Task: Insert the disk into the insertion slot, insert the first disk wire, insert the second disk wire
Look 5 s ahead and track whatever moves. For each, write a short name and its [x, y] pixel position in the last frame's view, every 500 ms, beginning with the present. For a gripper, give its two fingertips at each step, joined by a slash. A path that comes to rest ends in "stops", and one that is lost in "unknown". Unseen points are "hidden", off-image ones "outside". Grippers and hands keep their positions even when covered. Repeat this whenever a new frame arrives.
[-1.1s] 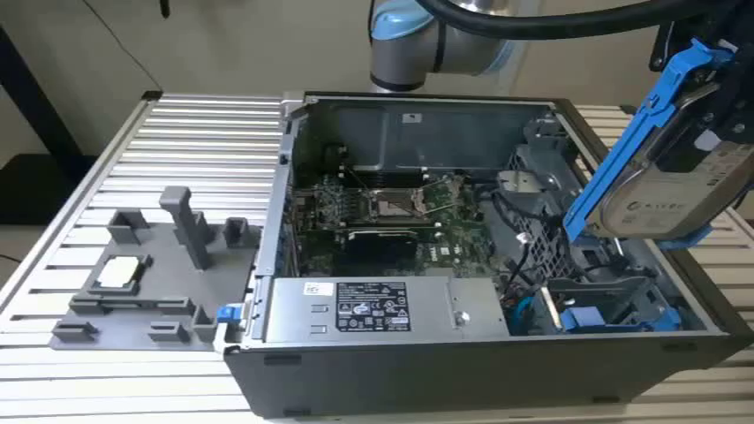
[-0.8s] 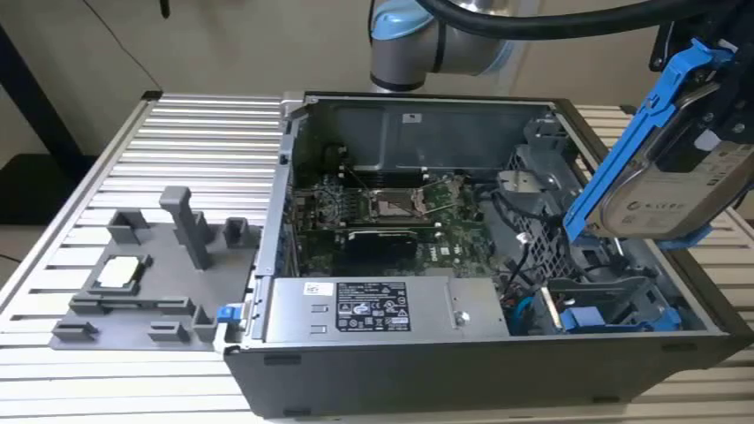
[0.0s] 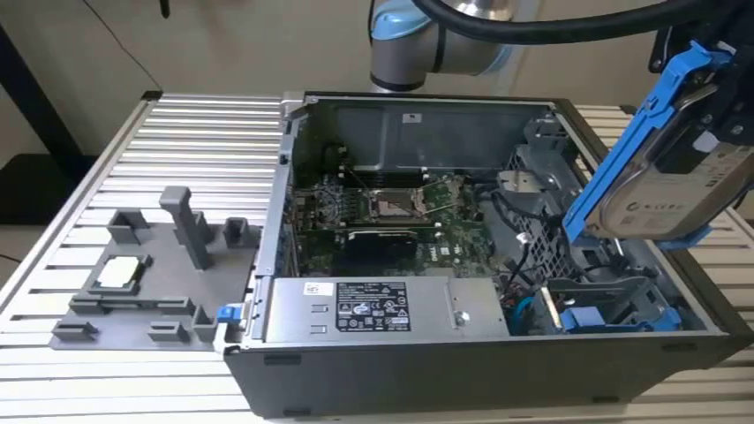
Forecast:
hard disk in blue caddy: [690, 157] [687, 162] [683, 167] [680, 173] [676, 178] [673, 183] [671, 188] [668, 194] [666, 199] [663, 206] [660, 212]
gripper: [650, 148]/[669, 169] [648, 153]/[666, 174] [644, 157]/[662, 178] [641, 162]/[659, 183] [638, 168]/[656, 189] [635, 173]/[652, 194] [634, 178]/[650, 199] [633, 182]/[649, 203] [631, 187]/[648, 208] [630, 192]/[646, 213] [629, 198]/[644, 219]

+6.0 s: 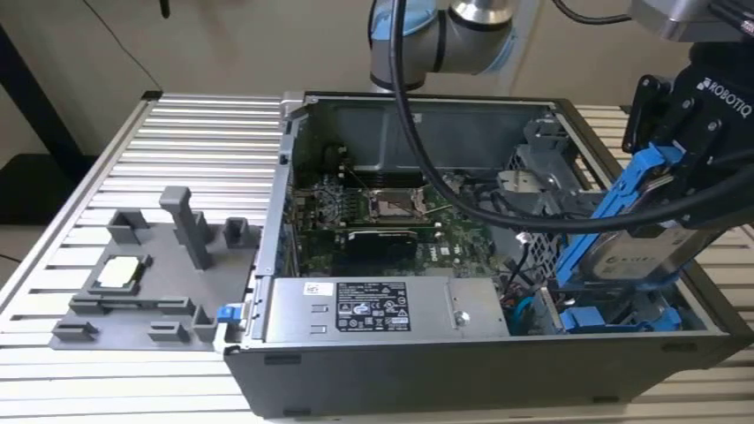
hard disk in blue caddy: [654, 225] [652, 231] [649, 236] [646, 241] [643, 246] [641, 250] [637, 257] [634, 263] [631, 267] [611, 289] [593, 310]
gripper: [625, 211]/[640, 232] [622, 219]/[637, 240] [620, 224]/[634, 246] [618, 228]/[631, 250] [618, 231]/[632, 253] [614, 236]/[628, 258] [607, 245]/[620, 266] [602, 251]/[615, 272] [599, 255]/[612, 276] [599, 254]/[612, 276] [597, 248]/[617, 282]

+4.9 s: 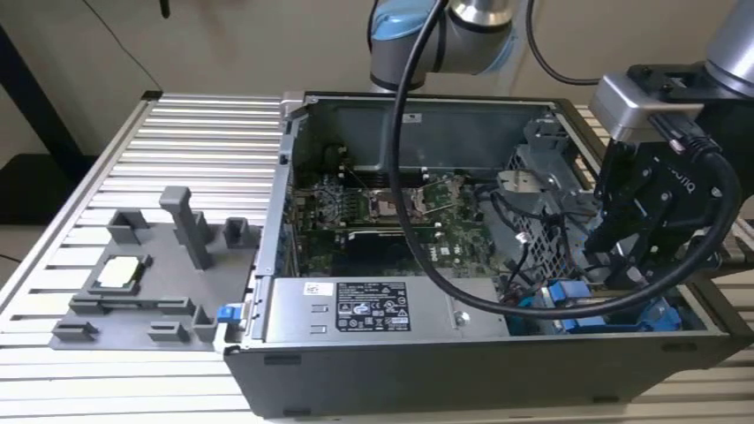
gripper: [597, 248]/[616, 282] [605, 237]/[626, 271] [611, 232]/[632, 266] [617, 224]/[638, 258] [626, 218]/[647, 252] [630, 217]/[653, 251] [623, 215]/[645, 248] [622, 215]/[644, 247] [622, 215]/[644, 247] [627, 225]/[637, 239] [629, 228]/[635, 236]

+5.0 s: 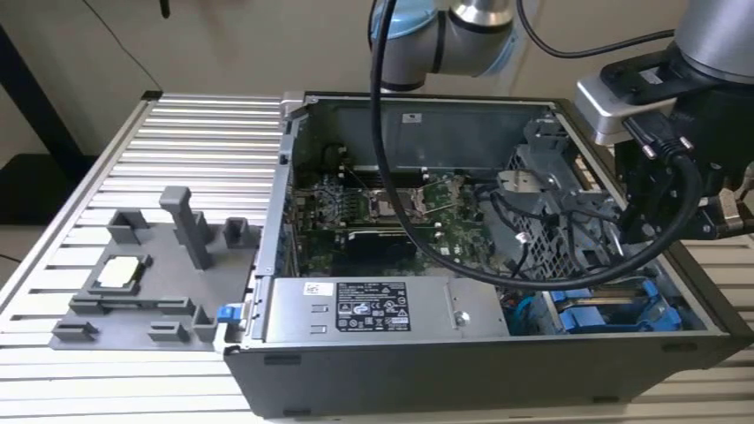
gripper: [629, 228]/[635, 236] [629, 228]/[635, 236] [630, 228]/[636, 236] [632, 231]/[638, 239] [634, 234]/[639, 242] [634, 236]/[640, 244] [634, 238]/[640, 245] [635, 241]/[641, 249] [635, 247]/[641, 256] [634, 254]/[640, 262] [632, 259]/[637, 267]

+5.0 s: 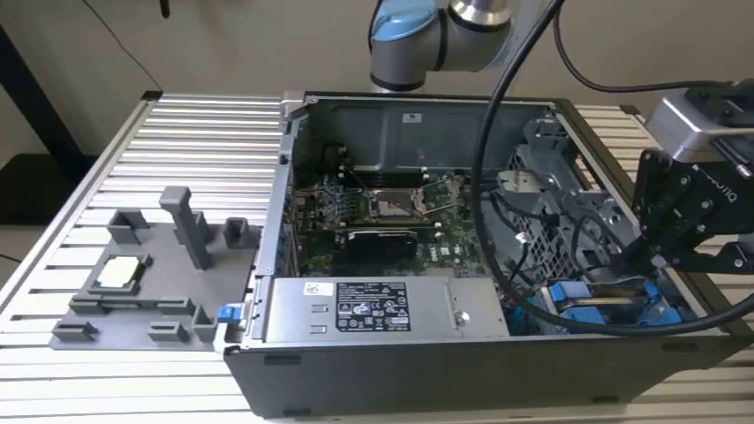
gripper: [632, 259]/[637, 267] [631, 261]/[636, 269] [631, 264]/[637, 272] [631, 266]/[636, 274] [630, 269]/[635, 277] [630, 270]/[635, 278] [629, 271]/[634, 280] [628, 273]/[633, 281] [627, 274]/[632, 282] stops

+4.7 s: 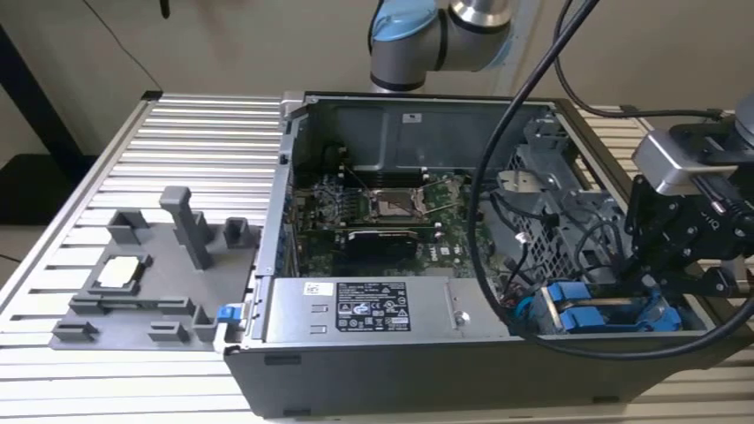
gripper: [625, 277]/[630, 285] [624, 278]/[629, 286] [624, 278]/[629, 287] [630, 266]/[639, 281] [642, 253]/[652, 269] [651, 243]/[662, 259] [652, 242]/[663, 258] [647, 236]/[658, 251] [637, 223]/[647, 237] [628, 212]/[638, 225] [628, 211]/[637, 224]

